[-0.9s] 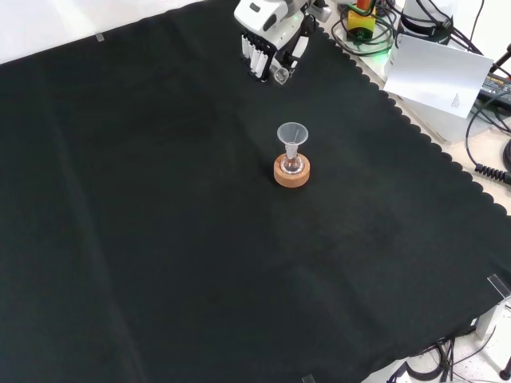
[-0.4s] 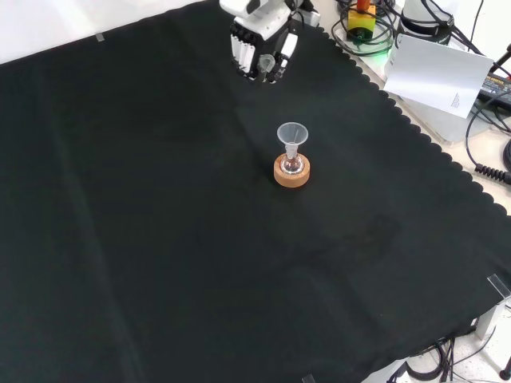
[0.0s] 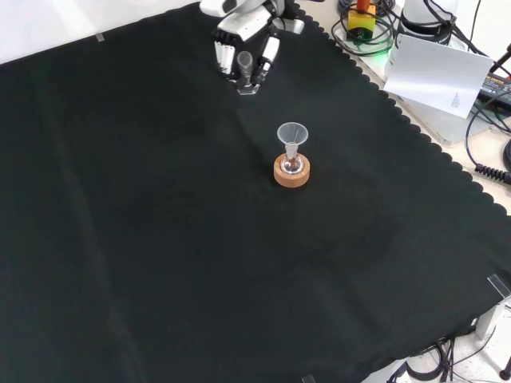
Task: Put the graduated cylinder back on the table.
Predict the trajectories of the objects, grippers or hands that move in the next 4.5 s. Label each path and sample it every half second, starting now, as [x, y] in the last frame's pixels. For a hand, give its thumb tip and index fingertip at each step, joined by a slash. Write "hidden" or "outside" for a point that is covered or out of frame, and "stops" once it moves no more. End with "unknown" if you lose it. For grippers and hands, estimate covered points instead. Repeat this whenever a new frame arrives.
clear graduated cylinder: [246, 73] [213, 93] [192, 107] [175, 123] [168, 140] stops
white robot hand: [255, 82]/[240, 83] [221, 100]/[206, 103] [199, 116]/[185, 123] [182, 133]/[167, 140] [175, 149]/[160, 156] [176, 153]/[161, 159] [180, 152]/[161, 160] [180, 148]/[154, 156] [179, 138]/[141, 146] [180, 120]/[134, 125]

